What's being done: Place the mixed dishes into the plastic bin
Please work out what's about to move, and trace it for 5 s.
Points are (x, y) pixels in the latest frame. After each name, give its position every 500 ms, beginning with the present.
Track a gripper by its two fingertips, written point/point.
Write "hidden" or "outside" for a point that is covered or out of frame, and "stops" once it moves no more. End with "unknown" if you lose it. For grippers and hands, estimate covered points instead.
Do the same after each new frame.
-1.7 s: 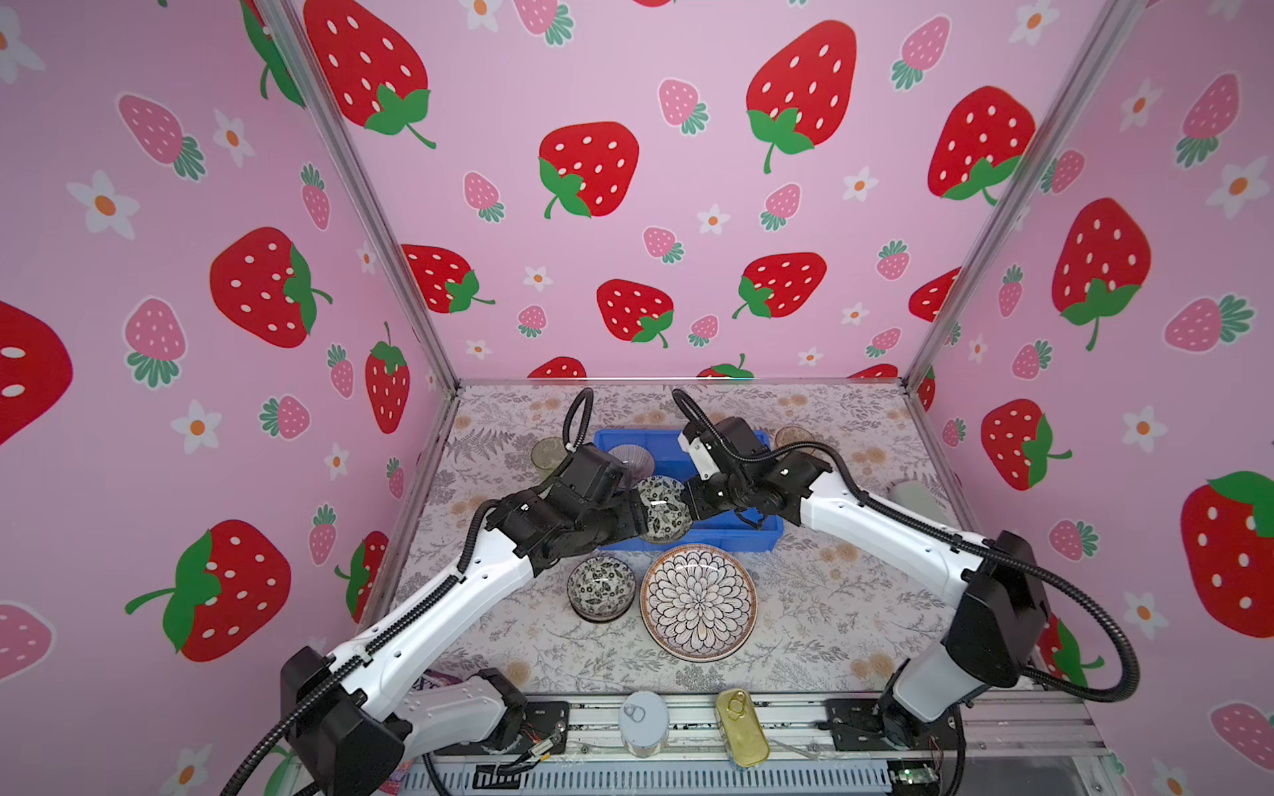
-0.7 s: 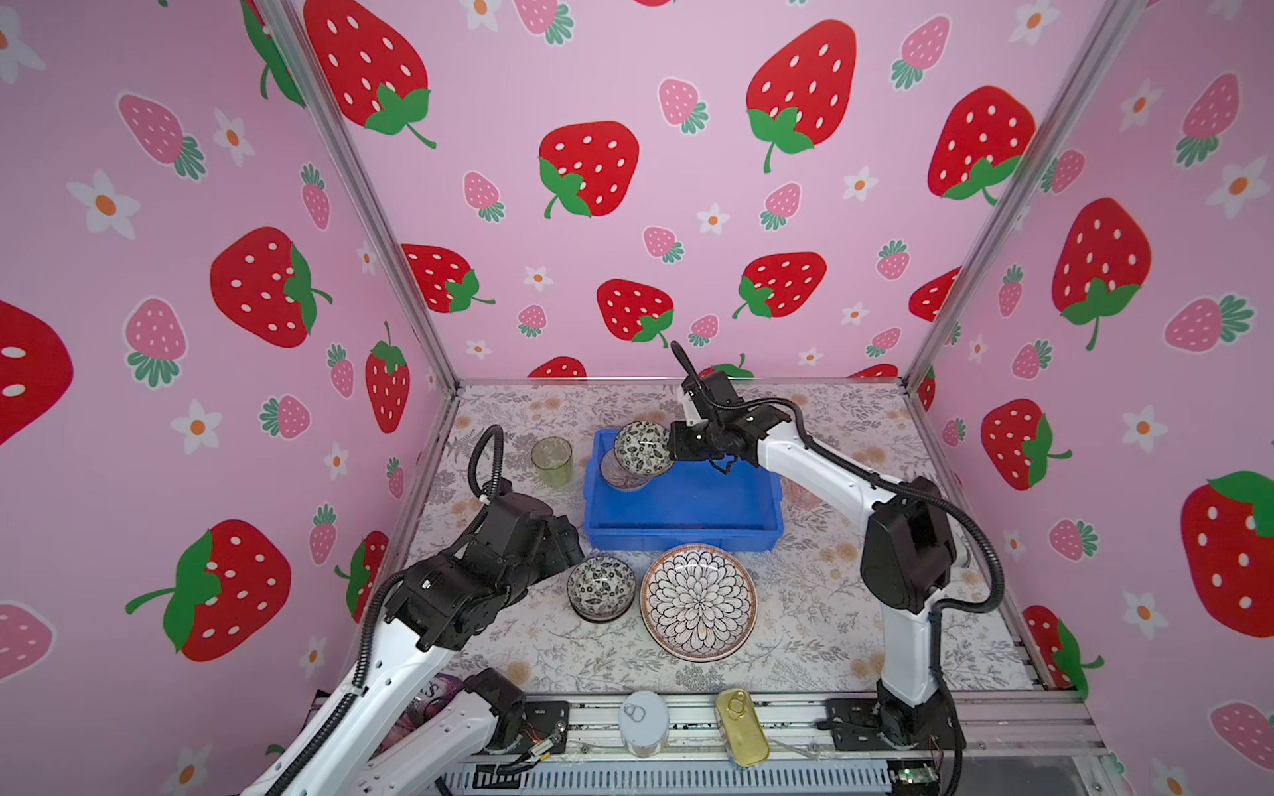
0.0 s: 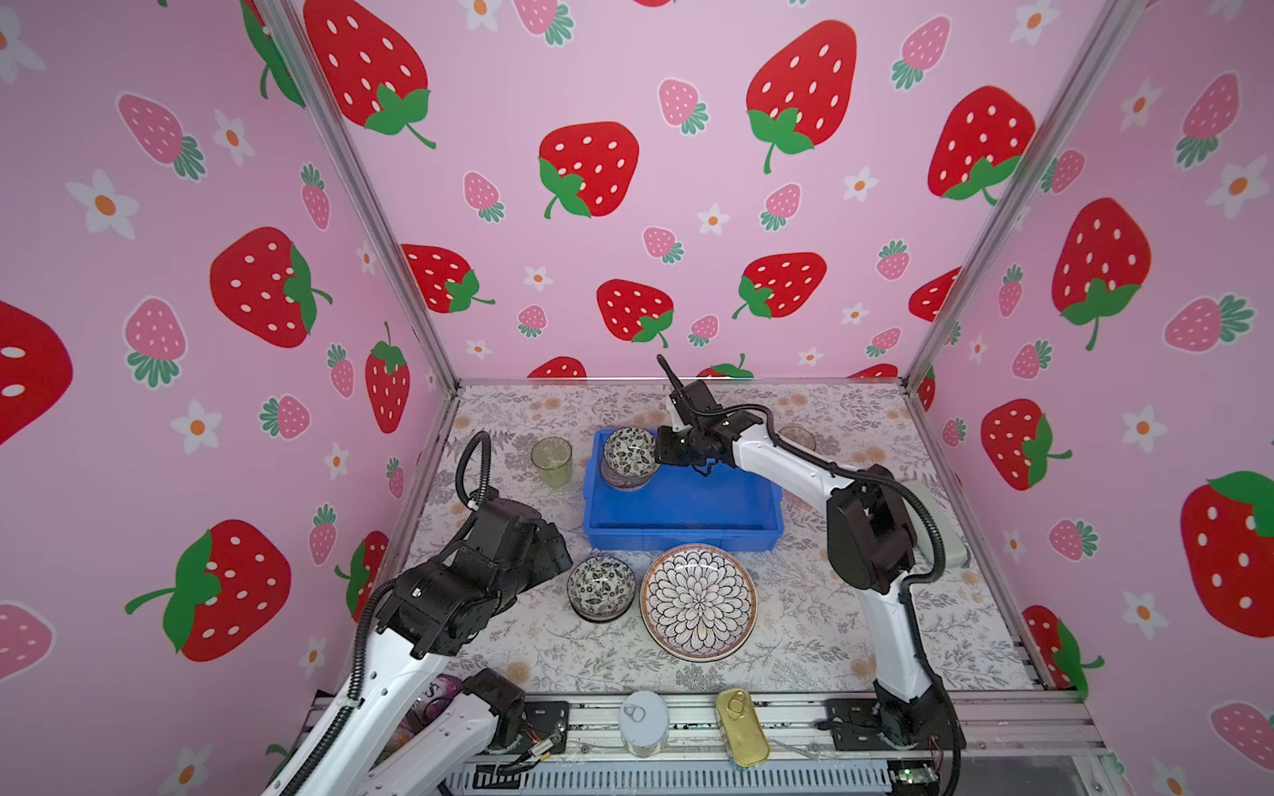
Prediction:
robot's left gripper: (512, 565)/(562, 541) (512, 569)/(562, 546) (512, 573)/(562, 549) (512, 576)/(561, 552) (511, 576)/(561, 552) (509, 578)/(559, 552) (509, 587)/(561, 560) (515, 599)/(566, 574) (537, 610)/(577, 588) (555, 609)/(585, 594) (563, 606)/(583, 597)
robot's right gripper: (653, 450)/(654, 450) (652, 452)/(654, 453) (651, 453)/(653, 453) (649, 456)/(652, 457) (641, 448)/(650, 450) (638, 445)/(661, 449) (653, 434)/(686, 436) (682, 458)/(723, 454) (709, 483)/(750, 477) (721, 488)/(760, 483) (722, 489)/(760, 484)

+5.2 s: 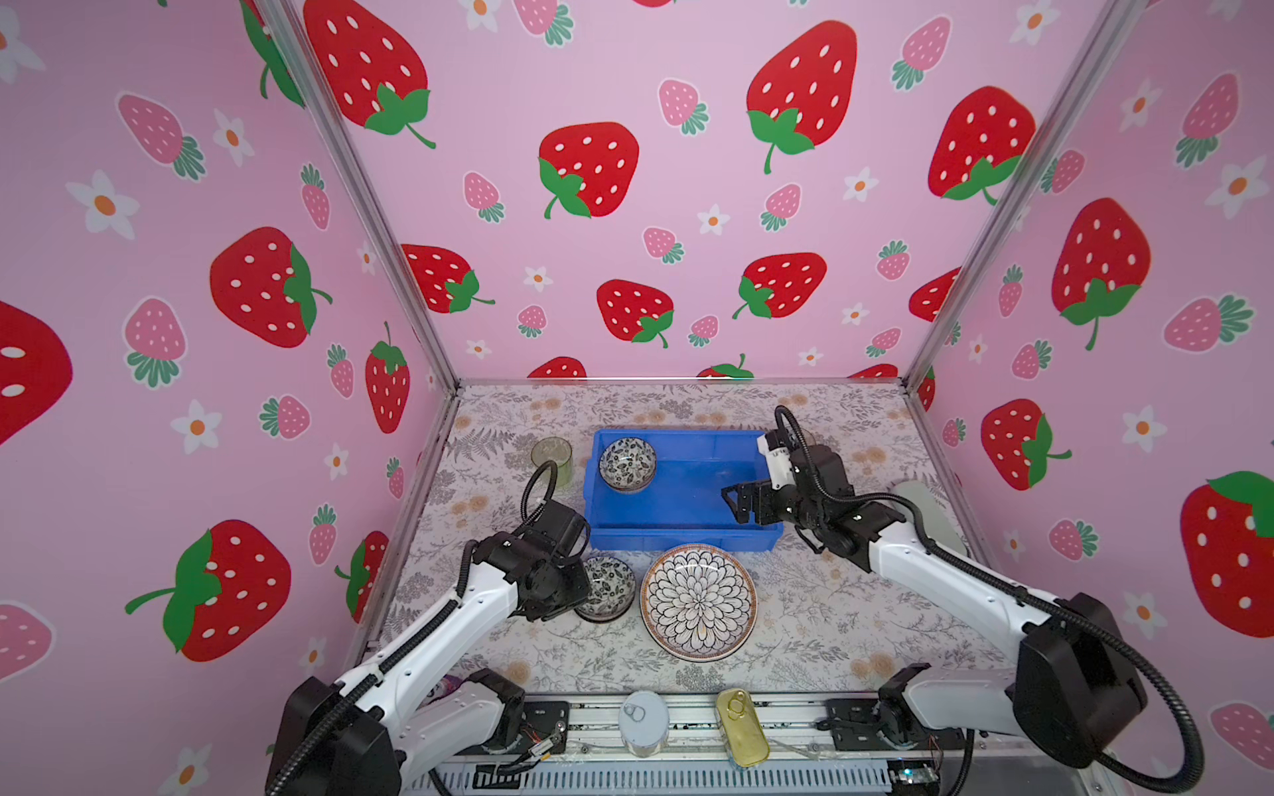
black-and-white leaf-patterned bowl: (601, 585) (601, 585) (602, 585) (603, 586) (605, 580) (610, 573) (632, 539) (654, 515) (671, 504) (682, 504) (687, 507)
robot's left gripper: (565, 604)/(583, 597) (568, 601)/(580, 596) (571, 600)/(579, 596) (573, 597)/(576, 596) (573, 591)/(576, 589) (578, 590)/(580, 588) (598, 546)/(601, 545) (623, 519)/(626, 519) (644, 504)/(647, 503) (653, 505)/(656, 505) (656, 506)/(659, 506)
robot's right gripper: (723, 489)/(759, 484) (723, 489)/(759, 485) (723, 489)/(759, 485) (723, 490)/(758, 486) (722, 490)/(757, 486) (715, 488)/(747, 484) (708, 480)/(733, 477) (689, 489)/(711, 485) (693, 493)/(715, 490) (698, 494)/(711, 492) (704, 495)/(706, 495)

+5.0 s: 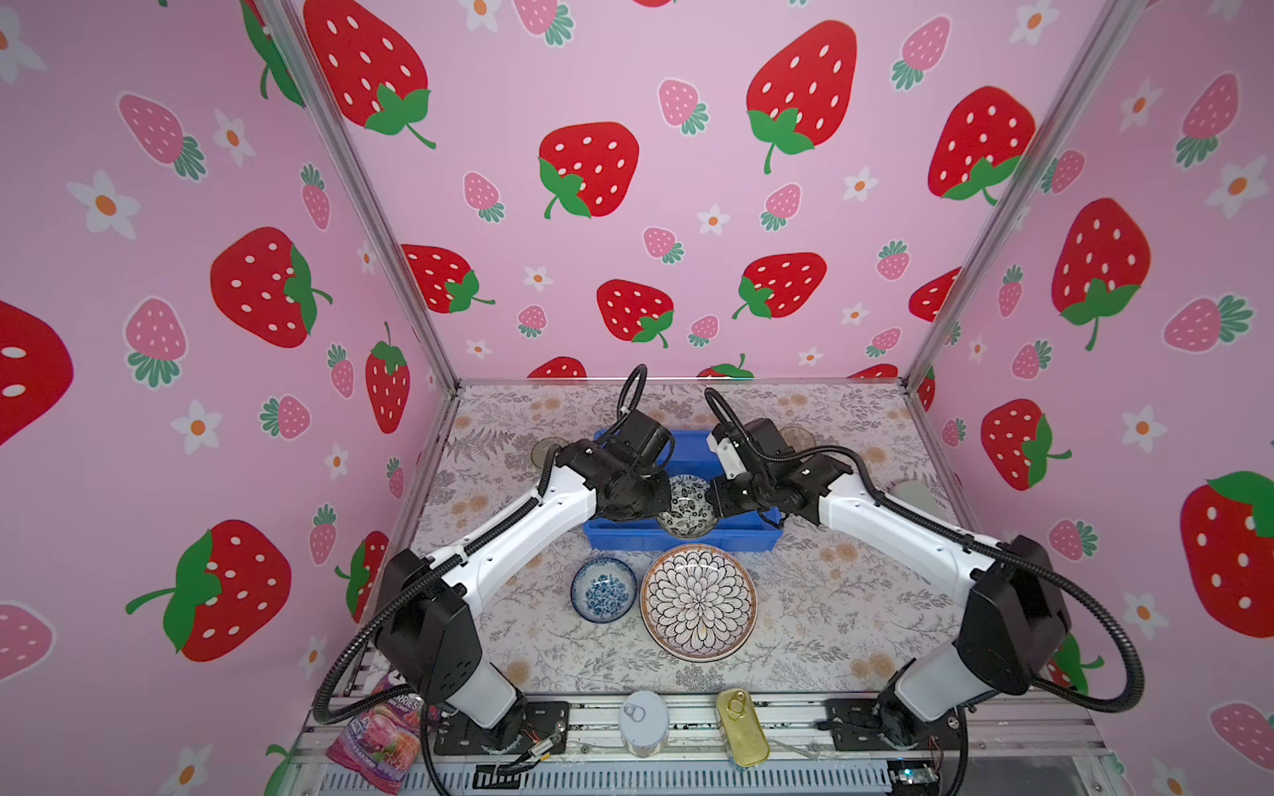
black-and-white leaf-patterned bowl: (687, 507) (672, 483) (655, 464) (637, 455) stops
robot's left gripper: (656, 506)/(659, 506) (611, 501)/(661, 490) (526, 539)/(579, 515) (489, 576)/(545, 546) (485, 587)/(540, 556) (486, 590)/(542, 559) (486, 593)/(541, 562) (488, 595)/(543, 564) (513, 609)/(565, 581) (545, 609)/(585, 588) (565, 605)/(587, 595)
robot's right gripper: (704, 495)/(706, 495) (697, 481)/(699, 481) (670, 446)/(672, 446) (656, 441)/(658, 441) (652, 446)/(654, 446) (650, 445)/(654, 445) (643, 442)/(653, 443) (642, 448)/(652, 448) (654, 440)/(672, 441) (679, 463)/(719, 463) (713, 483)/(752, 484)

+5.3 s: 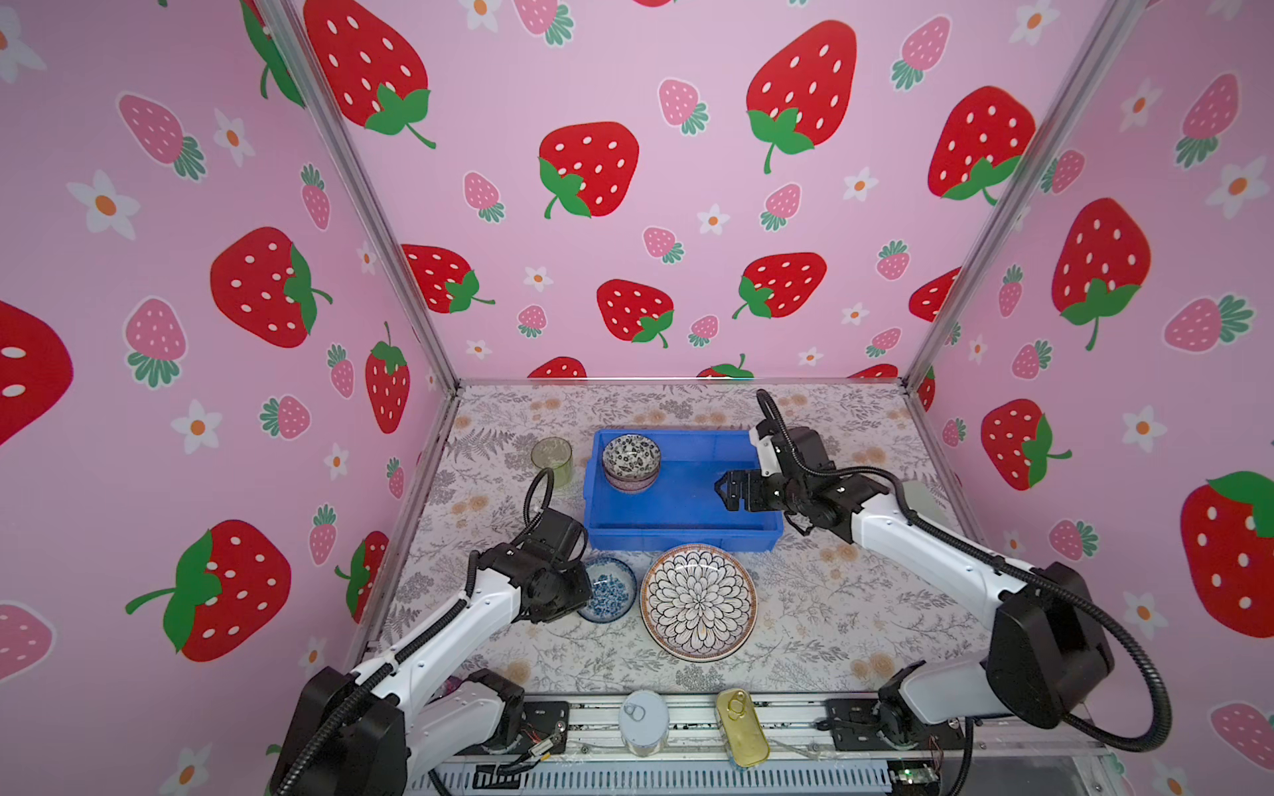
blue floral bowl: (603, 589) (601, 589) (591, 585) (612, 551) (634, 521) (648, 517) (653, 517) (659, 494) (646, 467) (631, 449) (631, 451)
robot's left gripper: (572, 603)/(583, 598) (572, 607)/(575, 606) (562, 599)/(565, 597) (572, 554)/(575, 552) (604, 530)/(607, 529) (620, 524)/(624, 523) (623, 523)/(626, 523) (579, 514)/(629, 498) (516, 532)/(568, 505) (505, 548)/(557, 520) (505, 556)/(557, 528)
robot's right gripper: (715, 483)/(754, 484) (707, 485)/(744, 485) (676, 482)/(708, 476) (646, 501)/(679, 489) (646, 504)/(674, 495) (660, 503)/(675, 499) (669, 504)/(671, 504) (677, 488)/(680, 488) (662, 445)/(664, 444) (651, 440)/(653, 440) (651, 445)/(653, 445)

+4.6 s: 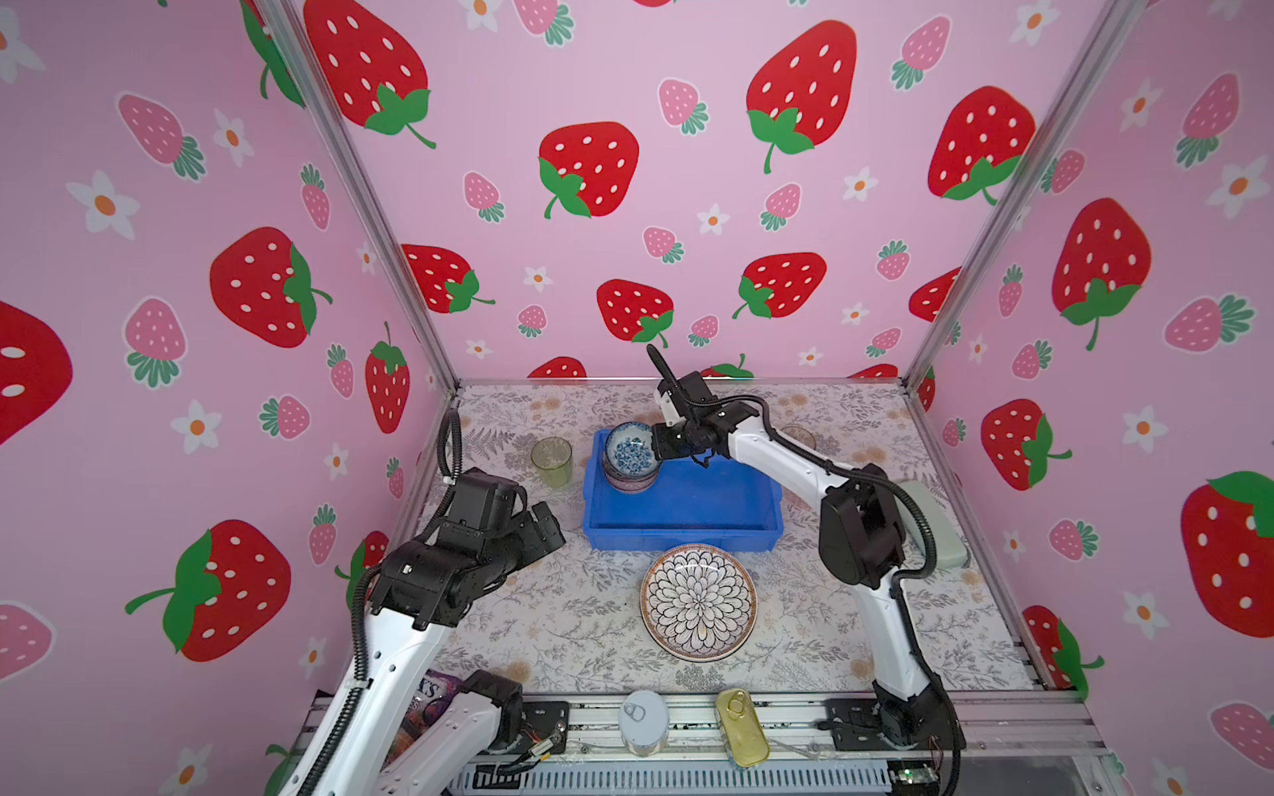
robot's left gripper: (504, 552)/(556, 523) (506, 558)/(558, 529) (506, 564)/(558, 535) (506, 565)/(558, 536) (507, 564)/(559, 536) (510, 563)/(561, 535) (540, 555)/(589, 533) (580, 575)/(628, 563) (624, 584)/(673, 578) (619, 589)/(667, 579) (613, 588)/(661, 576)
robot's right gripper: (651, 443)/(654, 443) (650, 445)/(652, 445) (643, 440)/(652, 440) (645, 446)/(655, 446) (649, 448)/(659, 448) (643, 427)/(673, 427) (662, 446)/(699, 443) (701, 480)/(739, 476) (734, 537)/(766, 534) (737, 578)/(763, 578) (726, 588)/(749, 589)

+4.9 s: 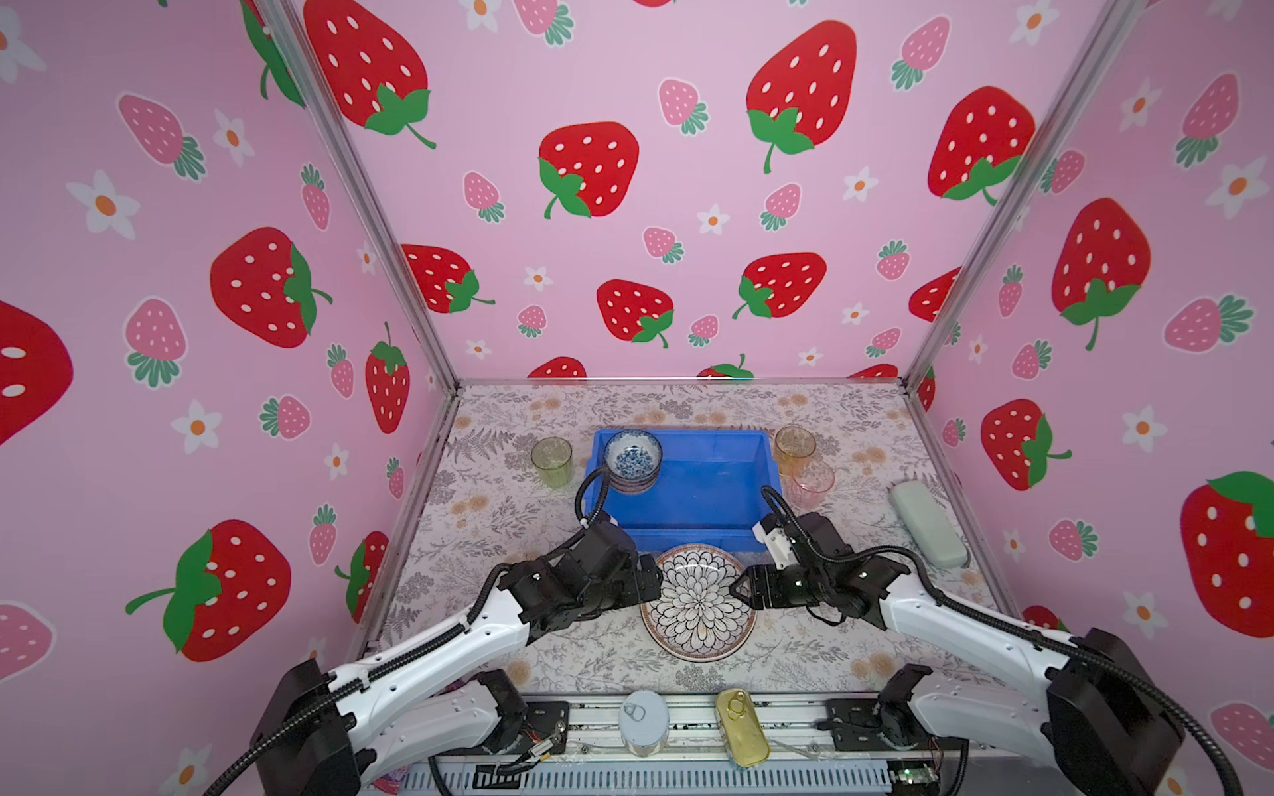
robot's left gripper: (613, 588)/(661, 576) (613, 589)/(661, 577) (610, 600)/(658, 587) (618, 599)/(665, 587) (620, 602)/(667, 590) (624, 602)/(669, 590) (626, 603)/(669, 591) (627, 606)/(653, 599) (627, 608)/(634, 607) (634, 601)/(637, 601) (640, 598)/(643, 597)

